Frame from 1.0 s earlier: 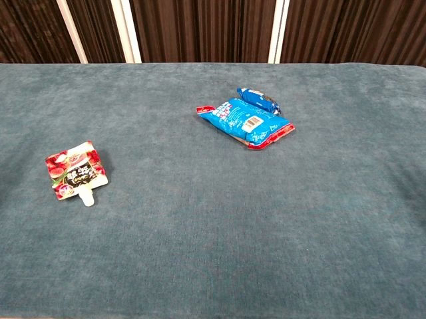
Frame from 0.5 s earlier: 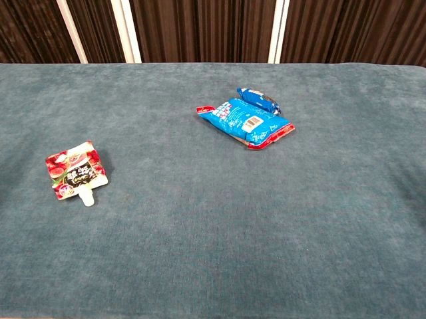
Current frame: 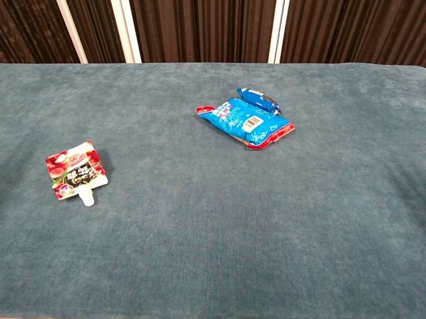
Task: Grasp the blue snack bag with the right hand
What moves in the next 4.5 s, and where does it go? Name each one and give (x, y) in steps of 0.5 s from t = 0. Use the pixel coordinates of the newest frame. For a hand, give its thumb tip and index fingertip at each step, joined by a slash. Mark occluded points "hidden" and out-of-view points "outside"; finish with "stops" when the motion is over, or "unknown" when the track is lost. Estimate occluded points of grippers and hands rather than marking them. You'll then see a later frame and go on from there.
blue snack bag with red edges: (246, 123) (246, 123) (246, 123) (246, 123) (246, 123) (246, 123) (246, 123) (244, 122) (243, 114) (240, 96)
right robot hand: outside outside (375, 161)/(356, 92) (288, 146)/(278, 87) (258, 147)/(252, 92) (250, 148)/(246, 95) (243, 148)/(241, 98) (240, 142)/(241, 102) (240, 134)/(244, 96) (240, 116)/(246, 77)

